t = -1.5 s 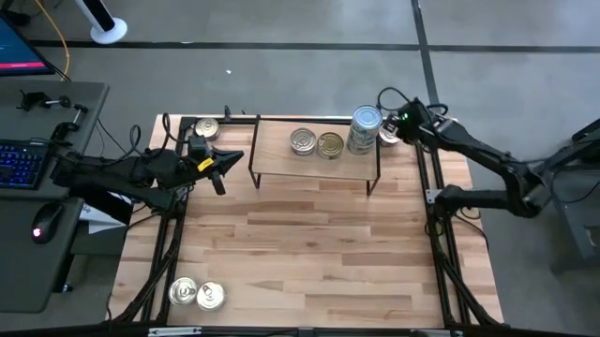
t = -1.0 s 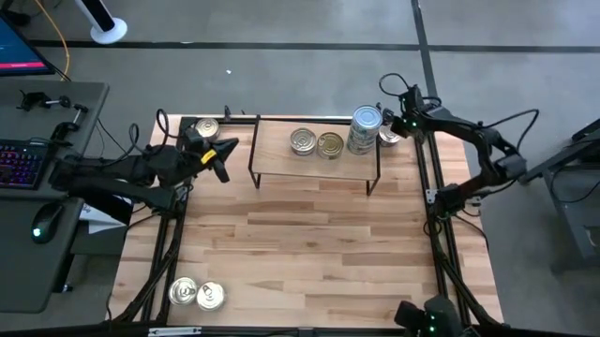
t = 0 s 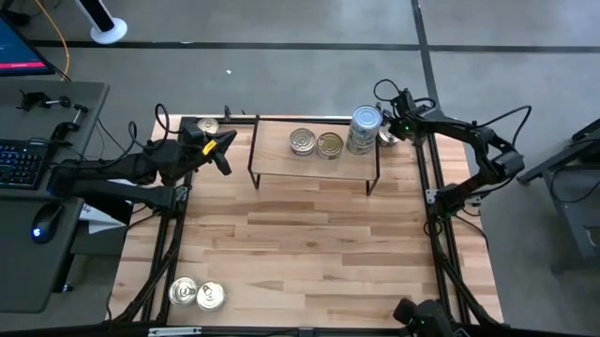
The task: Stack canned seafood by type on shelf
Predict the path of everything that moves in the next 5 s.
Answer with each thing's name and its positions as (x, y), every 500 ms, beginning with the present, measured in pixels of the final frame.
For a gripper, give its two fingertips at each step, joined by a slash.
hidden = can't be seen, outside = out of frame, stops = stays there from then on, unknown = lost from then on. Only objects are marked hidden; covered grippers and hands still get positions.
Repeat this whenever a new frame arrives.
silver can with pink label: (389, 135) (388, 135) (388, 136) (392, 141) (402, 156) (402, 171) (396, 186) (398, 198) (393, 205) (392, 217) (392, 228)
robot's left gripper: (237, 131)/(237, 131) (237, 132)/(237, 132) (237, 133)/(237, 133) (237, 133)/(237, 133) (237, 134)/(237, 134) (237, 135)/(237, 135) (239, 138)/(239, 138) (244, 148)/(244, 148) (244, 150)/(244, 150) (245, 153)/(245, 153) (244, 157)/(244, 157)
robot's right gripper: (393, 132)/(393, 132) (397, 138)/(397, 138) (394, 138)/(394, 138) (405, 147)/(405, 147) (411, 159)/(411, 159) (411, 173)/(411, 173) (406, 189)/(406, 189) (408, 198)/(408, 198) (403, 205)/(403, 205) (400, 216)/(400, 216) (404, 228)/(404, 228)

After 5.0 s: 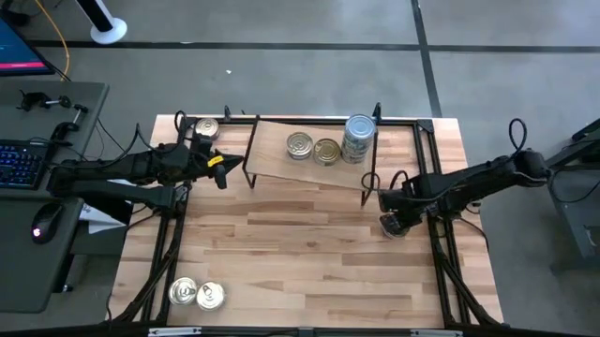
silver can with pink label: (392, 228) (395, 243) (399, 258) (399, 269) (387, 268) (374, 271) (337, 270) (310, 267) stops
robot's left gripper: (244, 157)/(244, 157) (243, 161)/(243, 161) (244, 164)/(244, 164) (257, 175)/(257, 175) (286, 200)/(286, 200) (300, 246)/(300, 246) (296, 247)/(296, 247) (278, 247)/(278, 247) (297, 260)/(297, 260) (302, 262)/(302, 262) (301, 266)/(301, 266)
robot's right gripper: (404, 228)/(404, 228) (413, 249)/(413, 249) (401, 260)/(401, 260) (384, 264)/(384, 264) (386, 270)/(386, 270) (391, 267)/(391, 267) (334, 260)/(334, 260) (320, 261)/(320, 261) (336, 268)/(336, 268) (326, 263)/(326, 263) (322, 267)/(322, 267)

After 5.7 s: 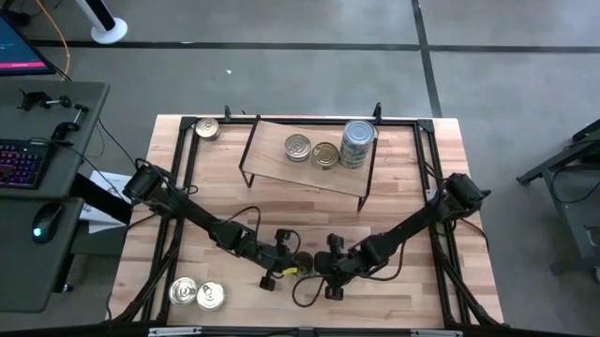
silver can with pink label: (302, 264) (298, 260) (301, 249) (300, 246) (296, 247) hidden hidden hidden hidden hidden hidden
robot's left gripper: (294, 266)/(294, 266) (284, 262)/(284, 262) (269, 234)/(269, 234) (266, 233)/(266, 233) (265, 235)/(265, 235) (265, 235)/(265, 235) (266, 235)/(266, 235) (266, 235)/(266, 235) (266, 235)/(266, 235) (267, 233)/(267, 233) (267, 198)/(267, 198)
robot's right gripper: (316, 268)/(316, 268) (305, 266)/(305, 266) (295, 259)/(295, 258) (285, 258)/(299, 253) (289, 252)/(307, 251) (286, 251)/(304, 250) (289, 250)/(307, 249) (288, 254)/(306, 253) (288, 256)/(306, 254) (292, 259)/(305, 256) (324, 264)/(333, 257)

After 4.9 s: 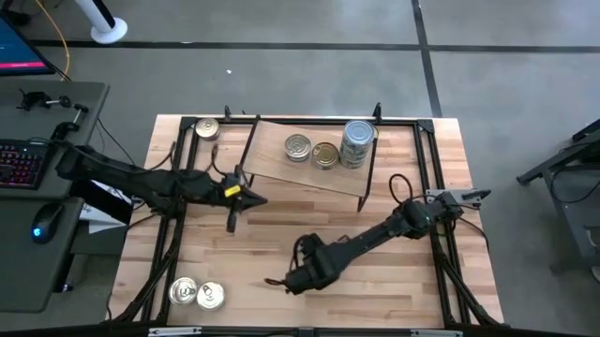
silver can with pink label: hidden hidden (292, 174) (288, 143) (298, 140) stops
robot's left gripper: (267, 202)/(267, 202) (266, 191)/(266, 191) (265, 189)/(265, 189) (263, 154)/(263, 154) (269, 147)/(269, 147) (278, 147)/(278, 147) (278, 146)/(278, 146) (278, 147)/(278, 147) (276, 149)/(276, 149) (276, 147)/(276, 147) (275, 144)/(275, 144)
robot's right gripper: (321, 262)/(330, 255) (332, 261)/(341, 256) (289, 184)/(295, 186) (285, 147)/(290, 152) (292, 144)/(298, 151) (293, 141)/(299, 147) (292, 142)/(300, 149) (290, 143)/(302, 153) (289, 142)/(300, 153) (292, 139)/(306, 149) (290, 147)/(305, 157)

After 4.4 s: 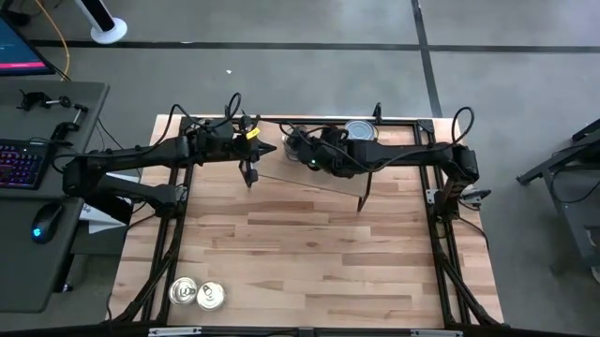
silver can with blue label: (211, 296) (211, 296) (211, 296) (211, 296) (211, 296) hidden hidden hidden (310, 262) stops
robot's left gripper: (276, 148)/(276, 148) (275, 144)/(275, 144) (272, 163)/(272, 163) (255, 234)/(255, 234) (225, 274)/(225, 274) (211, 303)/(211, 303) (238, 284)/(238, 284) (310, 273)/(310, 273) (300, 261)/(300, 261) stops
robot's right gripper: (292, 137)/(306, 148) (291, 145)/(305, 155) (286, 176)/(303, 175) (314, 234)/(328, 220) (365, 272)/(366, 271) (354, 279)/(354, 278) (344, 283)/(344, 283) (332, 283)/(332, 283) (335, 280)/(335, 280) (329, 266)/(329, 266) (324, 261)/(324, 261)

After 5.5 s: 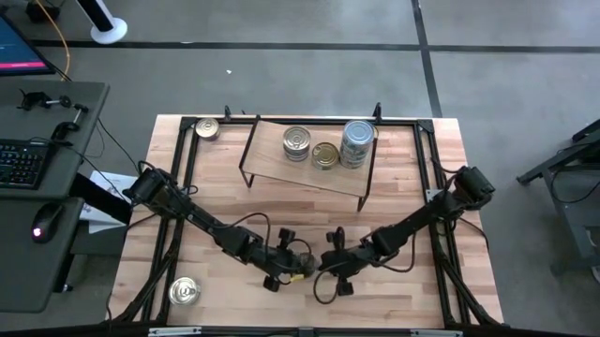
silver can with blue label: (305, 265) (299, 272) (291, 274) (291, 274) (293, 274) (295, 274) (280, 235) (279, 182) (293, 135) stops
robot's left gripper: (298, 263)/(298, 263) (289, 258)/(289, 258) (258, 241)/(258, 241) (254, 240)/(254, 240) (255, 237)/(255, 237) (257, 235)/(257, 235) (264, 223)/(264, 223) (255, 205)/(255, 205) (257, 206)/(257, 206) (258, 201)/(258, 201) (258, 201)/(258, 201)
robot's right gripper: (318, 268)/(318, 268) (304, 270)/(304, 270) (297, 267)/(296, 261) (302, 288)/(294, 267) (300, 285)/(294, 265) (298, 282)/(292, 262) (284, 266)/(280, 255) (282, 178)/(281, 167) (294, 141)/(294, 131) (297, 139)/(296, 126) (294, 144)/(293, 131)

